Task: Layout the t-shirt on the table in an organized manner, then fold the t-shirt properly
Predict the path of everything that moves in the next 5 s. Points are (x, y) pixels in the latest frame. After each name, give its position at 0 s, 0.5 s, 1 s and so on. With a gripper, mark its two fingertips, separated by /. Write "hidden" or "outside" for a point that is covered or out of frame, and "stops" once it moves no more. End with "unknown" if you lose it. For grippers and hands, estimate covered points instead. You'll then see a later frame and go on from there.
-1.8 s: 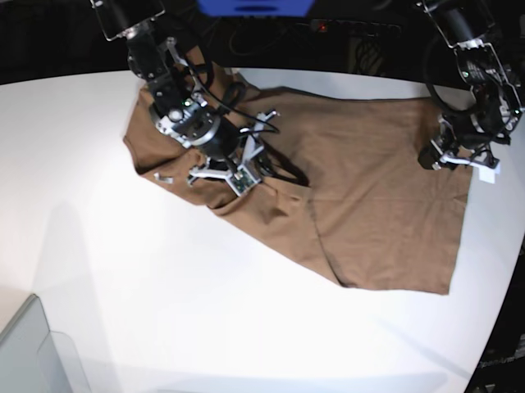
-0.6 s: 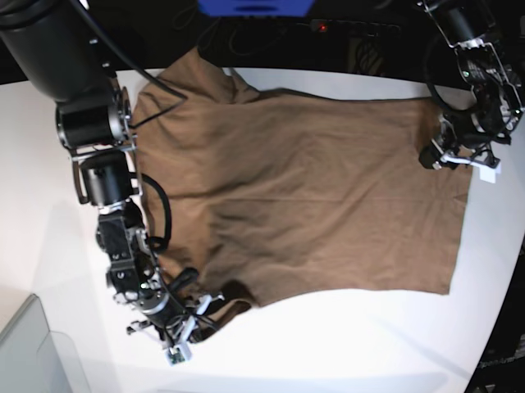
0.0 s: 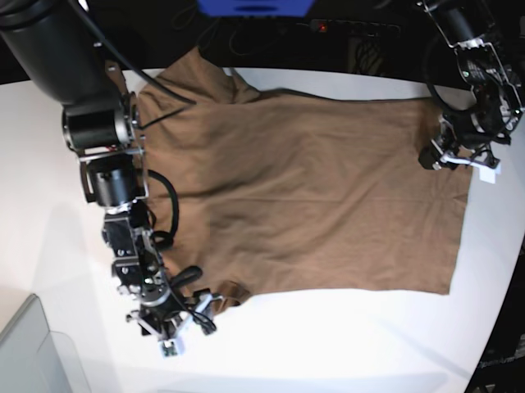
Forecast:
robot's left gripper: (433, 157)/(424, 165) (458, 201)/(450, 210) (481, 119)/(473, 132) (471, 99)/(459, 120) (478, 130)/(464, 149) (461, 119)/(446, 138) (455, 124)/(440, 143) (456, 146)/(454, 148) (417, 158)/(412, 158) (442, 164)/(421, 163) (418, 165)/(399, 166)
robot's right gripper: (212, 328)/(183, 334) (189, 241)/(169, 245) (190, 183)/(188, 184) (191, 151)/(189, 151) (191, 139)/(189, 139) (182, 133)/(180, 134) (180, 128)/(177, 129) (175, 123)/(173, 124) (166, 121)/(163, 122) (166, 117)/(164, 117) (166, 116)/(164, 117)

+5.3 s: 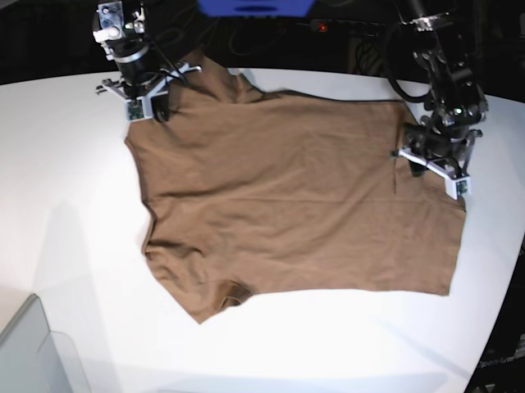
brown t-shirt: (290, 192) (290, 192) (290, 192) (290, 192) (295, 187) (301, 181) (305, 176) (305, 176) (305, 176) (303, 178) (291, 190)
robot's left gripper: (431, 168)/(413, 172) (420, 162)/(403, 167) (412, 168)/(397, 174) (411, 176)/(410, 176) (467, 143)/(466, 144) (465, 93)/(465, 93) (465, 88)/(464, 92) (468, 72)/(469, 75) (485, 132)/(485, 136) (464, 147)/(464, 151) (445, 180)/(443, 184)
robot's right gripper: (166, 116)/(164, 117) (154, 118)/(151, 118) (155, 118)/(152, 118) (155, 113)/(152, 113) (162, 108)/(147, 111) (164, 124)/(143, 127) (164, 121)/(143, 124) (163, 135)/(142, 138) (161, 176)/(154, 177) (164, 181)/(163, 182) (134, 183)/(132, 182)

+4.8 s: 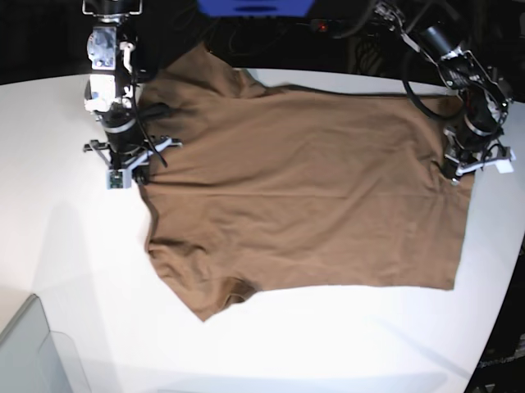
brown t-shirt: (297, 185) (283, 197) (283, 197) (283, 197) (283, 197) (283, 197) (283, 197) (282, 196) (281, 196) (282, 197) (283, 205)
robot's left gripper: (452, 172)/(450, 176) (453, 196)/(451, 200) (493, 138)/(481, 151) (483, 121)/(468, 132) (472, 114)/(454, 122) (472, 108)/(457, 115) (461, 114)/(459, 115) (451, 112)/(450, 113) (450, 116)/(449, 117) (467, 118)/(466, 119) (474, 142)/(472, 143)
robot's right gripper: (145, 178)/(144, 178) (126, 185)/(124, 184) (154, 132)/(131, 136) (161, 108)/(136, 111) (160, 105)/(135, 108) (162, 102)/(136, 105) (170, 84)/(145, 86) (171, 80)/(141, 81) (176, 71)/(148, 72) (158, 84)/(156, 84) (145, 123)/(143, 123)

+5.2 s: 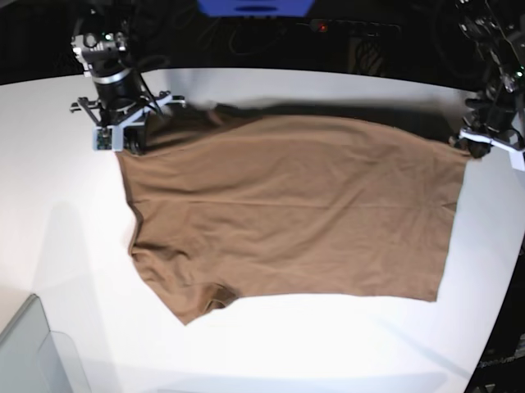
brown t-shirt: (284, 210) (284, 221) (284, 228) (284, 229) (284, 229) (284, 229) (284, 229) (284, 229) (284, 229) (284, 228) (284, 201)
robot's left gripper: (475, 153)/(474, 154) (472, 170)/(471, 171) (478, 204)/(477, 205) (467, 200)/(466, 201) (468, 202)/(467, 203) (469, 198)/(461, 205) (483, 185)/(474, 193) (470, 172)/(462, 181) (456, 178)/(455, 179) (457, 173)/(456, 174) (462, 151)/(461, 151)
robot's right gripper: (142, 146)/(140, 146) (141, 181)/(140, 181) (146, 206)/(145, 206) (159, 219)/(158, 219) (163, 221)/(162, 221) (167, 218)/(153, 218) (136, 197)/(114, 196) (134, 188)/(110, 186) (129, 182)/(102, 180) (127, 167)/(121, 167) (117, 129)/(114, 129)

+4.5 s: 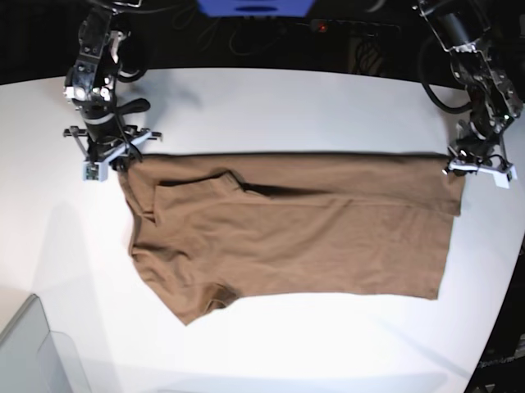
brown t-shirt: (284, 228) (284, 201) (284, 175) (284, 159) stops
robot's left gripper: (457, 173)/(456, 174) (462, 151)/(461, 151) (458, 113)/(457, 114) (467, 101)/(466, 102) (467, 97)/(460, 101) (486, 113)/(472, 121) (515, 135)/(499, 147) outside/(512, 166) outside/(514, 203) (479, 231)/(460, 239) (450, 233)/(431, 237)
robot's right gripper: (127, 167)/(121, 167) (117, 129)/(114, 129) (113, 97)/(110, 97) (114, 87)/(111, 86) (122, 86)/(106, 85) (109, 101)/(82, 96) (140, 208)/(106, 211) (172, 254)/(144, 255) (172, 242)/(155, 242) (170, 236)/(169, 236) (171, 233)/(169, 233)

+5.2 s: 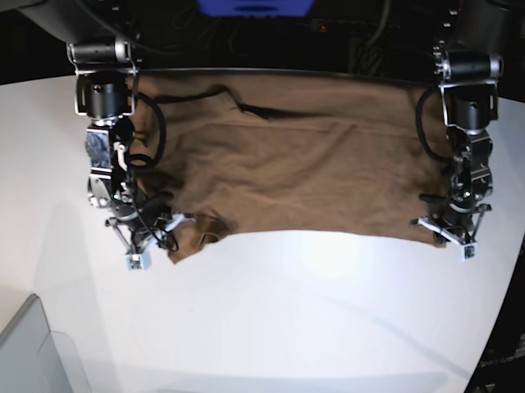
brown t-shirt: (284, 157) (289, 159) (294, 157) (297, 143) (290, 129) (285, 124) stops
robot's left gripper: (440, 235)/(434, 236) (436, 238)/(434, 238) (460, 245)/(458, 245) (472, 211)/(470, 211) (465, 171)/(463, 172) (467, 151)/(465, 151) (455, 128)/(453, 128) (454, 138)/(453, 138) (464, 135)/(446, 137) (490, 133)/(465, 140) (468, 140)/(449, 144)
robot's right gripper: (171, 233)/(169, 233) (178, 229)/(176, 230) (166, 230)/(164, 230) (141, 187)/(139, 187) (143, 158)/(141, 158) (135, 145)/(133, 145) (135, 143)/(133, 143) (143, 131)/(141, 131) stops

